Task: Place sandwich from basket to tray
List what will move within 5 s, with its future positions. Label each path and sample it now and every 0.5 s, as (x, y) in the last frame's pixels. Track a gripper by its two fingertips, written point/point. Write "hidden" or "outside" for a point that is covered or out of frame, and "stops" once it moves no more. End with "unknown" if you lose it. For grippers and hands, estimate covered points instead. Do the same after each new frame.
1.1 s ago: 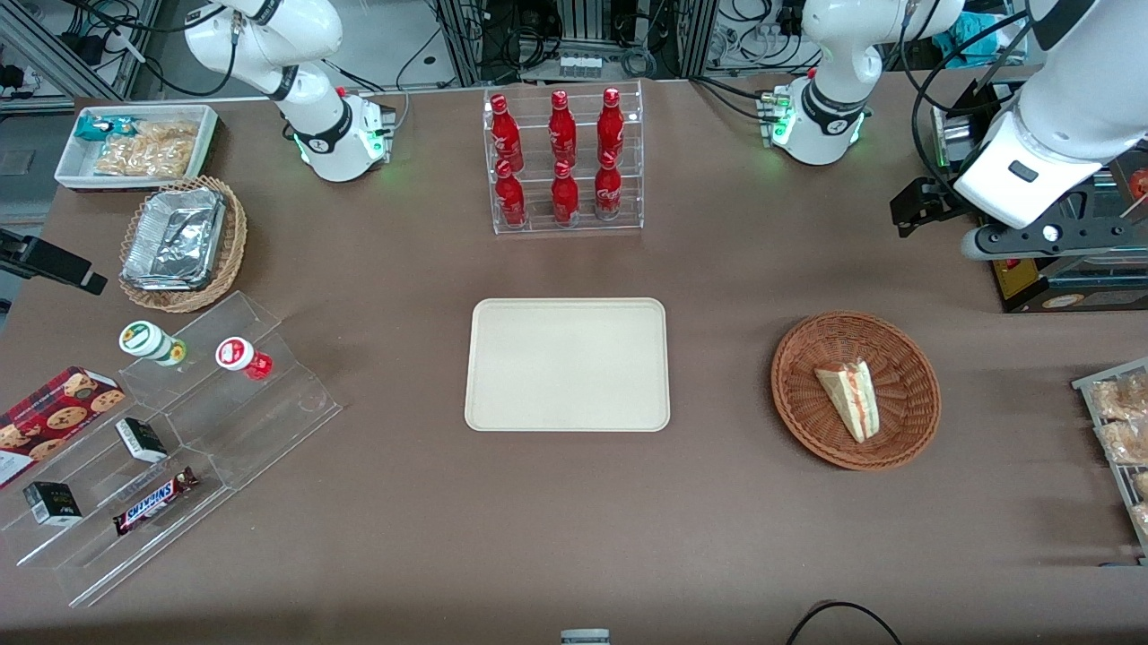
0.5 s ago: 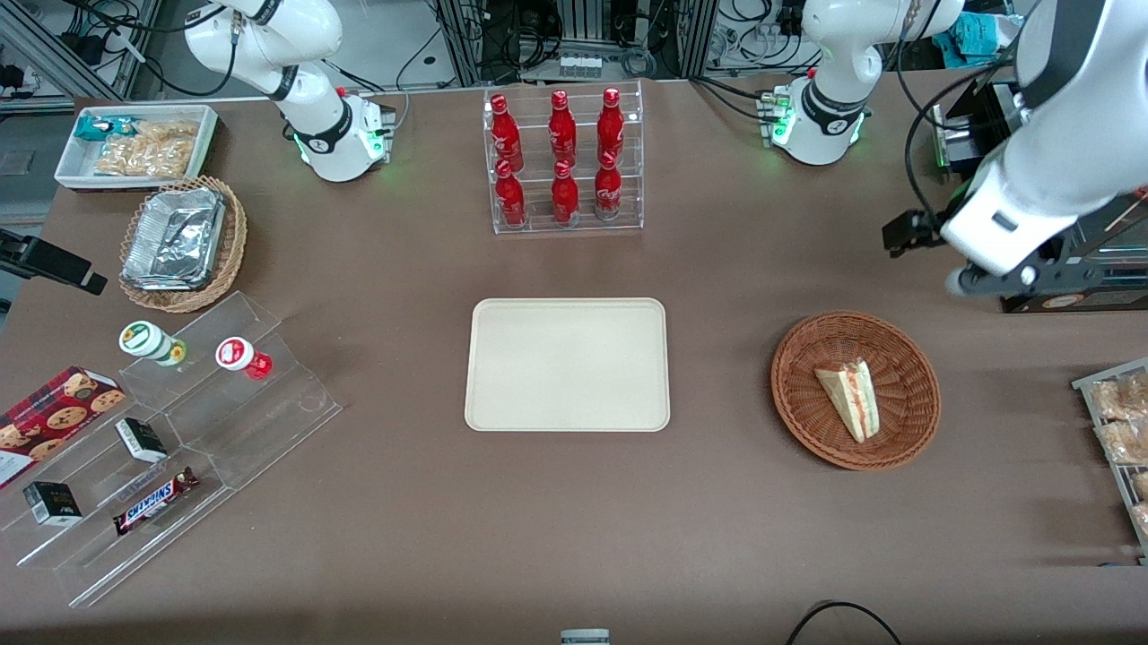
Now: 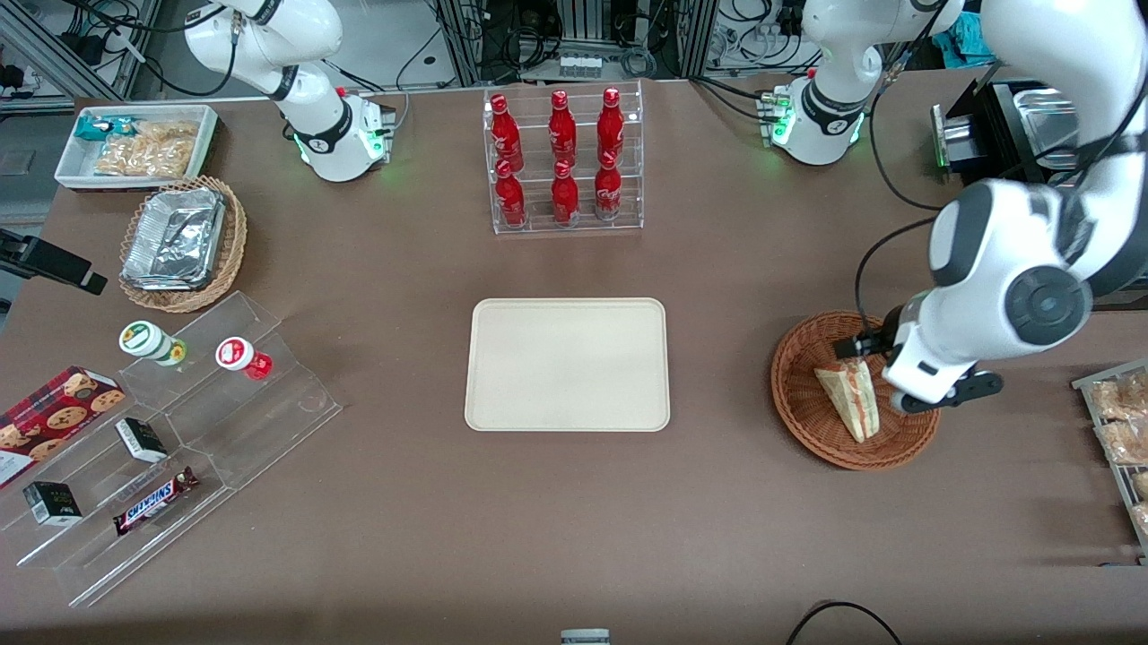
triangular sandwich: (850, 398) (850, 398) (850, 398) (848, 400) (837, 403) (696, 384) (597, 379) (574, 379) stops
gripper: (843, 348)/(899, 333) (834, 368)/(878, 345) (824, 381)/(865, 357) (826, 391)/(857, 372) (831, 385)/(840, 381) (685, 347)/(694, 346) (590, 352)/(598, 351) (560, 359)/(590, 358) (609, 393)/(662, 386) (792, 369)/(857, 364) (893, 268)/(967, 261)

